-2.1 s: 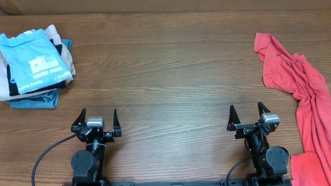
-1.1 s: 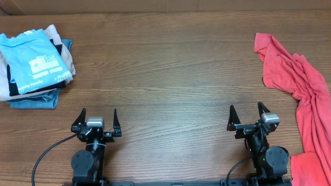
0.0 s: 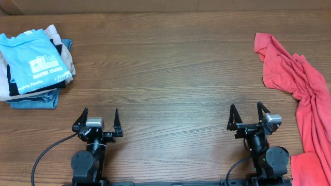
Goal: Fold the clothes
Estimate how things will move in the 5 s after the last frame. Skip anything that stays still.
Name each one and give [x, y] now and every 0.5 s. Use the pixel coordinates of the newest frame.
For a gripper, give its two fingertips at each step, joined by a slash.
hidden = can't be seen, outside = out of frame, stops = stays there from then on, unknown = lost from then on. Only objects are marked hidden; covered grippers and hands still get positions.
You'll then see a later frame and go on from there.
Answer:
red t-shirt: [306, 101] [306, 101] [306, 101] [306, 101] [305, 101] [272, 94] [238, 85] [231, 81] [231, 81] [229, 80] [209, 78]
robot's left gripper: [87, 109]/[116, 109] [76, 103]/[108, 103] [82, 97]/[112, 97] [86, 98]/[115, 97] [86, 97]/[115, 97] [86, 96]/[114, 95] [86, 96]/[114, 95] [88, 95]/[117, 94] [89, 95]/[117, 95] [89, 95]/[117, 95] [88, 92]/[117, 91]
robot's right gripper: [232, 106]/[258, 104] [249, 96]/[278, 98] [250, 65]/[277, 72] [261, 77]/[282, 89] [271, 81]/[271, 82] [225, 49]/[225, 49] [190, 30]/[215, 28] [236, 78]/[262, 86] [211, 113]/[233, 119] [217, 121]/[217, 121] [164, 100]/[165, 100]

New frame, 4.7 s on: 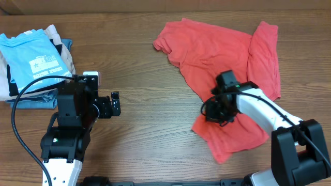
red t-shirt: [229, 80] [199, 78] [193, 79] [188, 81] [188, 81] [183, 76] [160, 62] [146, 61] [146, 61] [146, 62] [140, 63]
robot's left gripper: [88, 94]/[117, 93] [88, 92]/[116, 91] [96, 103]/[123, 102] [112, 121]/[133, 117] [128, 118]/[136, 117] [125, 105]/[125, 105] [51, 42]/[78, 31] [118, 77]/[143, 72] [153, 105]/[172, 100] [160, 97]/[161, 97] [142, 103]/[142, 103]
robot's right gripper: [208, 121]/[208, 121] [143, 99]/[150, 96] [180, 89]/[199, 88] [221, 77]/[243, 83] [222, 77]/[245, 82] [223, 77]/[245, 83] [223, 78]/[246, 84] stops

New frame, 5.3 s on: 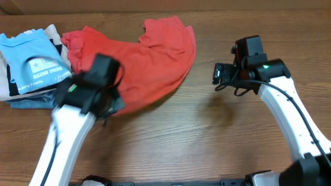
red t-shirt: [132, 65] [120, 82] [119, 82] [119, 82] [119, 82] [122, 81] [138, 76] [148, 83] [158, 90] [166, 93] [168, 79]
robot's left gripper: [107, 108]/[107, 108] [62, 123]/[62, 123] [46, 121]/[46, 121] [46, 120]/[46, 120] [46, 120]/[46, 120] [46, 119]/[46, 118] [56, 110]/[56, 110] [71, 102]/[71, 102] [48, 77]/[48, 77] [12, 81]/[12, 81] [59, 26]/[59, 26]
robot's right gripper: [213, 76]/[236, 79] [186, 77]/[207, 78] [178, 74]/[192, 74] [181, 75]/[187, 75] [182, 75]/[186, 75] [192, 78]/[192, 78] [245, 82]/[245, 83] [242, 90]/[242, 90] [283, 52]/[283, 52] outside [289, 23]/[290, 23]

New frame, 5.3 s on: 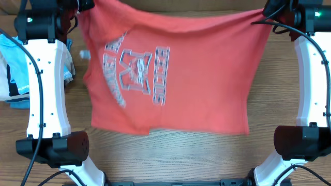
red t-shirt: [170, 70] [169, 66] [168, 63] [169, 64] [169, 73] [167, 80] [164, 84] [163, 80] [163, 78] stops
robot's left gripper: outside outside [107, 64]/[107, 64] [110, 105]/[110, 105] [86, 121]/[86, 121] [81, 131]/[81, 131] [74, 134]/[74, 134] [72, 125]/[72, 125] [80, 108]/[80, 108] [83, 93]/[83, 93] [85, 89]/[85, 89]
robot's right gripper: [277, 6]/[278, 6] outside [270, 65]/[270, 65] [262, 96]/[263, 96] [267, 113]/[267, 113] [271, 118]/[271, 118] [274, 120]/[274, 120] [274, 106]/[274, 106] [266, 96]/[266, 97] [255, 83]/[255, 83] [250, 87]/[250, 88]

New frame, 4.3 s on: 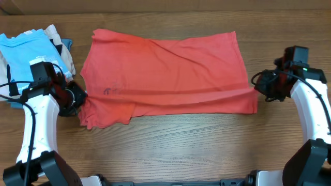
robot's left gripper: [84, 99]/[84, 99] [83, 90]/[83, 89] [88, 90]/[88, 90] [86, 87]/[86, 87] [85, 84]/[86, 84] [84, 83]/[86, 82] [83, 82]/[86, 80] [92, 106]/[98, 101] [92, 98]/[97, 94] [101, 98]/[106, 96] [100, 98]/[100, 98]
robot's right gripper: [258, 88]/[258, 88] [251, 85]/[251, 85] [250, 86]/[250, 86] [251, 80]/[251, 80] [251, 74]/[251, 74] [246, 70]/[247, 71] [240, 72]/[248, 76] [245, 87]/[258, 95] [247, 91]/[260, 99] stops

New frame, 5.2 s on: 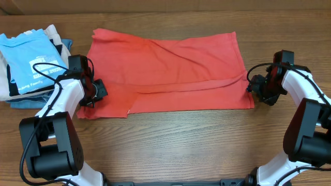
red t-shirt: [163, 75] [163, 75] [163, 75] [163, 75] [163, 75] [163, 75] [163, 75] [163, 75] [163, 75] [163, 79] [164, 83]
robot's left gripper: [100, 97]/[100, 97] [97, 84]/[97, 84] [95, 83]/[95, 83] [94, 78]/[96, 77] [94, 86]/[101, 83] [100, 88]/[101, 88] [97, 76]/[97, 76] [94, 104]/[103, 100] [91, 111]/[100, 107] [90, 114]/[103, 108] [89, 117]/[101, 111]
robot's right gripper: [246, 91]/[260, 99] [246, 91]/[260, 99] [246, 91]/[260, 99] [246, 91]/[260, 100] [246, 92]/[260, 100] [246, 92]/[260, 101] [246, 92]/[260, 101] [245, 98]/[259, 106] [240, 98]/[252, 106] [244, 105]/[244, 106] [251, 118]/[251, 118]

